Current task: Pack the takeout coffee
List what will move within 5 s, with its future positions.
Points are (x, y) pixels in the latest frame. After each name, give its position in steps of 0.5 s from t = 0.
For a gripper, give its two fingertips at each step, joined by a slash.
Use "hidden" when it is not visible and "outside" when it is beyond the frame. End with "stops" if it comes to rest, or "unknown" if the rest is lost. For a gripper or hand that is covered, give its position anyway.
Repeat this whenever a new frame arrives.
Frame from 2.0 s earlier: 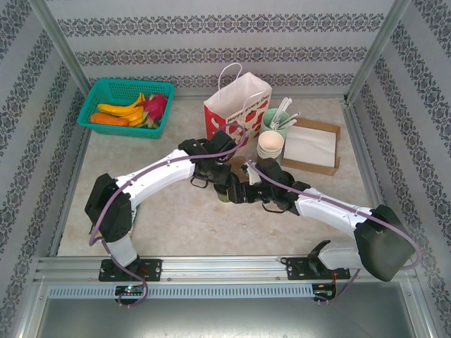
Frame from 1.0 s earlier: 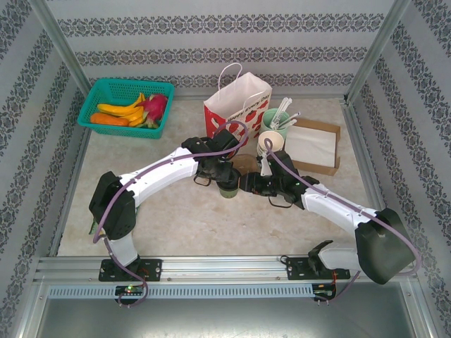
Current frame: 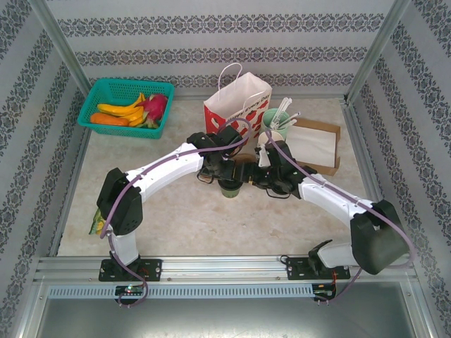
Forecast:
green coffee cup with black lid: (230, 183) (229, 183) (228, 184) (228, 184) (227, 184) (227, 184) (227, 184) (229, 187) (274, 205) (298, 190) (301, 163)
robot's left gripper: (222, 175)/(222, 175) (223, 176)/(223, 176) (219, 176)/(222, 176) (195, 167)/(210, 165) (175, 183)/(199, 175) (182, 188)/(205, 180) (184, 189)/(207, 181) (185, 188)/(208, 181) (185, 177)/(208, 170) (182, 169)/(206, 162) (181, 161)/(204, 152)
robot's right gripper: (234, 175)/(245, 179) (230, 180)/(242, 184) (231, 180)/(241, 183) (229, 180)/(241, 183) (222, 178)/(243, 181) (218, 179)/(240, 181) (217, 181)/(238, 181) (220, 184)/(239, 183) (264, 200)/(284, 204) (295, 182)/(313, 193) (295, 152)/(311, 162)

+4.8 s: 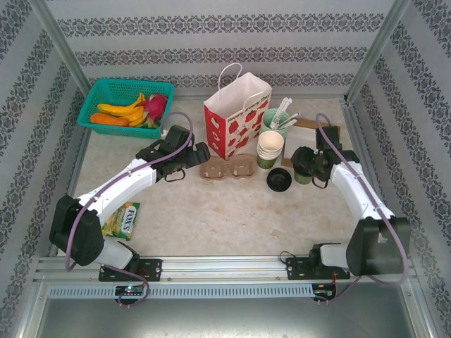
green coffee cup with black lid: (304, 169) (297, 154) (297, 144) stops
red and white paper bag: (237, 115) (237, 115) (237, 115) (236, 114) (235, 114) (235, 114) (235, 114) (235, 114) (233, 113) (230, 113) (213, 117)
cardboard tray of white napkins: (311, 144) (314, 137) (320, 130) stops
robot's left gripper: (181, 162)/(204, 154) (180, 161)/(204, 152) (180, 161)/(203, 152) (180, 161)/(203, 151) (180, 160)/(204, 150) (181, 160)/(204, 150) (181, 160)/(204, 150) (186, 153)/(209, 144) (198, 110)/(218, 105) (203, 108)/(204, 108) (171, 114)/(172, 114)
robot's right gripper: (298, 160)/(314, 170) (291, 146)/(306, 156) (292, 135)/(307, 145) (291, 132)/(305, 142) (290, 132)/(306, 143) (290, 132)/(308, 144) (291, 130)/(309, 143) (298, 125)/(319, 137) (281, 140)/(306, 147) (228, 162)/(252, 158) (219, 162)/(232, 161)

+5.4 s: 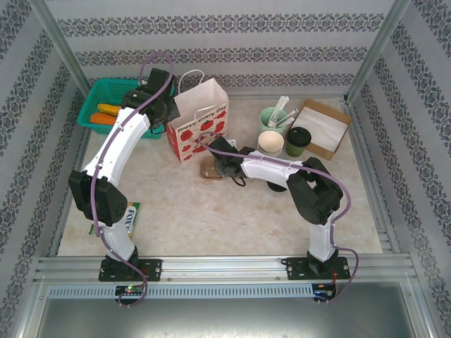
red and white paper bag: (198, 119) (197, 118) (198, 119) (200, 124) (206, 143) (225, 162) (226, 163) (226, 163) (228, 165) stops
brown cardboard cup carrier: (228, 168) (228, 168) (229, 168) (234, 170) (246, 165) (276, 127) (273, 125) (274, 123) (248, 121) (233, 130) (233, 142)
robot's left gripper: (166, 115)/(166, 115) (167, 115)/(167, 115) (169, 116)/(169, 116) (172, 117)/(172, 117) (172, 129)/(172, 129) (188, 145)/(195, 143) (193, 124)/(209, 129) (222, 113)/(228, 120) (227, 112)/(227, 112) (226, 112)/(226, 112) (225, 107)/(225, 108)
robot's right gripper: (224, 167)/(231, 166) (226, 167)/(230, 166) (227, 168)/(232, 168) (236, 174)/(236, 174) (248, 165)/(248, 165) (278, 127)/(279, 127) (274, 126)/(274, 126) (276, 125)/(276, 125) (249, 117)/(249, 117) (235, 133)/(235, 133) (236, 143)/(236, 143)

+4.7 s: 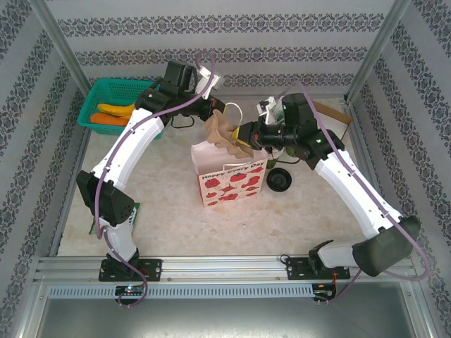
red and white paper bag: (230, 168) (231, 166) (232, 163) (234, 155) (233, 158) stops
brown cardboard cup carrier: (231, 135) (234, 146) (232, 155) (232, 163) (229, 165) (229, 165) hidden hidden hidden hidden (228, 170)
robot's left gripper: (225, 109)/(225, 109) (225, 107)/(225, 108) (227, 105)/(227, 105) (228, 97)/(228, 97) (228, 103)/(233, 105) (216, 128)/(226, 147) (241, 157)/(243, 177) (239, 163)/(239, 163) (236, 161)/(236, 161) (221, 140)/(228, 156) (173, 99)/(195, 104)
robot's right gripper: (234, 136)/(234, 137) (237, 149)/(238, 149) (237, 156)/(238, 156) (236, 164)/(237, 164) (234, 166)/(234, 166) (234, 166)/(234, 166) (234, 166)/(234, 166) (232, 169)/(233, 169) (232, 170)/(232, 170) (230, 176)/(231, 176) (231, 180)/(232, 180)

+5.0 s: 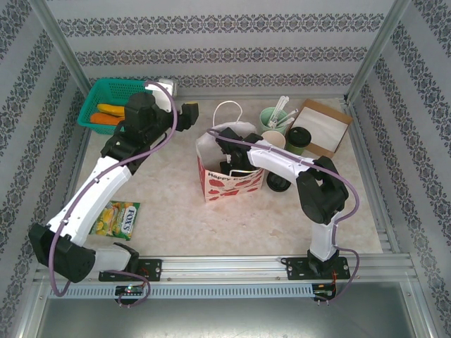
red and white paper bag: (230, 161) (233, 156) (234, 157) (233, 157) (227, 158) (224, 157) (223, 155) (223, 156) (223, 156) (222, 151) (221, 146)
brown cardboard cup carrier: (228, 170) (230, 168) (231, 168) (230, 168) (226, 169) (225, 169) (224, 168) (224, 168) (224, 168) (229, 158) (227, 152)
robot's left gripper: (173, 99)/(195, 104) (170, 109)/(194, 110) (182, 146)/(200, 146) (198, 151)/(205, 150) (196, 148)/(196, 148) (193, 148)/(193, 148) (193, 145)/(193, 145) stops
robot's right gripper: (231, 180)/(231, 180) (229, 176)/(233, 176) (232, 183)/(232, 182) (230, 183)/(230, 183) (223, 186)/(223, 186) (227, 187)/(227, 187) (220, 187)/(224, 184) (209, 177)/(218, 167) (206, 171)/(219, 157) (209, 165)/(224, 147) (224, 151)/(241, 134)

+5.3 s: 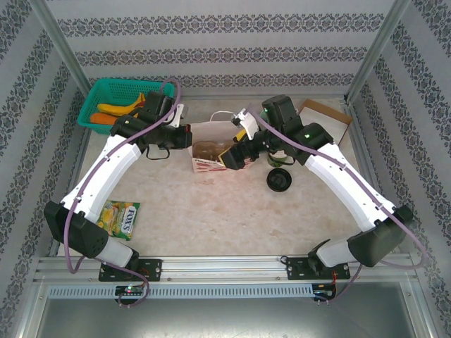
red and white paper bag: (221, 146) (220, 145) (222, 144) (218, 146) (209, 150) (219, 151) (221, 156) (218, 155) (209, 155) stops
brown cardboard cup carrier: (221, 153) (219, 152) (220, 151) (217, 153) (211, 160) (221, 160) (221, 166) (218, 166) (209, 165) stops
robot's left gripper: (190, 141)/(190, 141) (188, 141)/(188, 141) (190, 141)/(190, 141) (189, 135)/(194, 136) (158, 121)/(183, 121) (135, 125)/(163, 117) (145, 128)/(172, 121) (157, 128)/(182, 121) (159, 129)/(184, 122) (176, 129)/(198, 122) (184, 127)/(204, 119)
robot's right gripper: (220, 158)/(234, 141) (234, 144)/(249, 127) (237, 127)/(246, 109) (236, 124)/(236, 122) (231, 130)/(232, 130) (242, 141)/(242, 141) (239, 148)/(242, 147) (232, 147)/(236, 147) (225, 145)/(229, 145) (228, 140)/(252, 136) (293, 125)/(319, 132)

